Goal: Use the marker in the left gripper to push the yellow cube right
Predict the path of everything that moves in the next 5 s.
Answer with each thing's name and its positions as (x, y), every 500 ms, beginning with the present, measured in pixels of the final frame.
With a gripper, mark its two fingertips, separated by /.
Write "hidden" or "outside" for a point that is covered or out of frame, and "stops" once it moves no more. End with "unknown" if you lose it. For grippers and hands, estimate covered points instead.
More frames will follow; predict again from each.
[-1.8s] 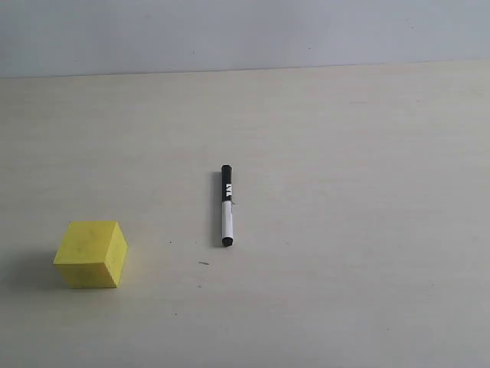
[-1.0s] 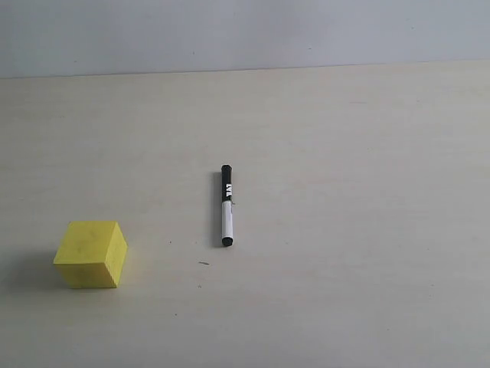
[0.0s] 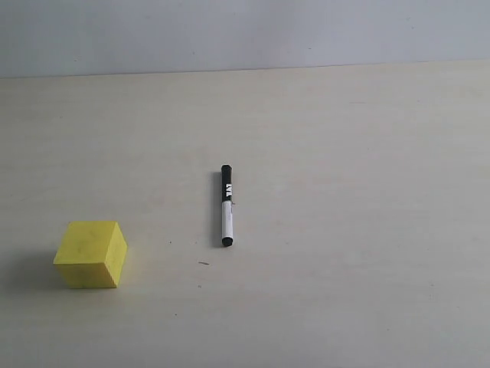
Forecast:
black and white marker: (227, 205) (227, 205) (227, 205) (227, 205) (226, 205) (184, 143) hidden (6, 249) (22, 253) (62, 247) (99, 248)
yellow cube: (91, 255) (91, 255) (91, 255) (91, 255) (91, 255) (91, 255) (91, 255) (91, 255) (109, 255) (156, 253) (192, 258)
robot's left gripper: outside (157, 153)/(158, 153) (204, 205)/(221, 208) (216, 215)/(238, 218) (216, 224)/(238, 227) (172, 167)/(187, 173) outside outside outside (9, 243)/(3, 258) (56, 225)/(50, 241)

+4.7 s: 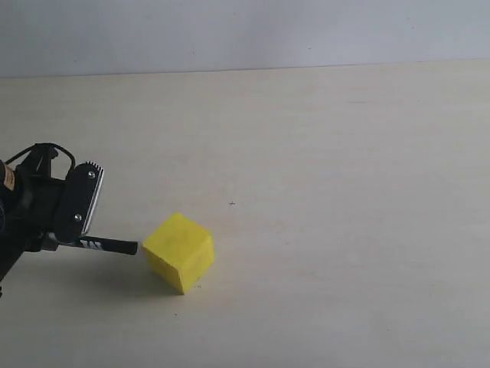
black and white marker: (83, 242) (109, 251) (136, 260) (145, 252) (164, 251) (143, 262) (171, 263) (206, 265) (261, 269) (292, 244) (315, 262)
yellow cube: (179, 252) (200, 261) (221, 270) (241, 258) (244, 258) (247, 258) (285, 260) (329, 261) (391, 256) (399, 255) (415, 263)
robot's left gripper: (55, 232)/(49, 248) (93, 241)/(85, 257) (103, 252)/(97, 269) (114, 244)/(109, 262) (137, 248)/(133, 265) (119, 256)/(113, 272) (111, 250)/(107, 267) (165, 259)/(162, 275) (251, 260)/(249, 276) (257, 226)/(256, 241) (268, 247)/(266, 263)

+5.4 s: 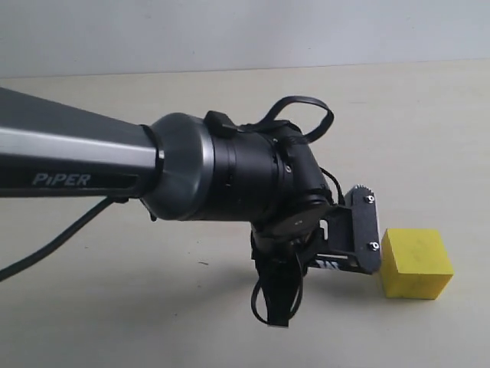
black and white marker: (317, 263) (335, 277) (269, 229) (241, 209) (231, 208) stops
robot's left gripper: (285, 254)/(284, 271) (302, 266)/(300, 284) (250, 247)/(250, 264) (212, 225)/(227, 227) (228, 232)/(242, 232) (223, 229)/(237, 228) (212, 221)/(257, 223) (242, 161)/(244, 162) (174, 215)/(175, 215) (173, 212)/(173, 212) outside

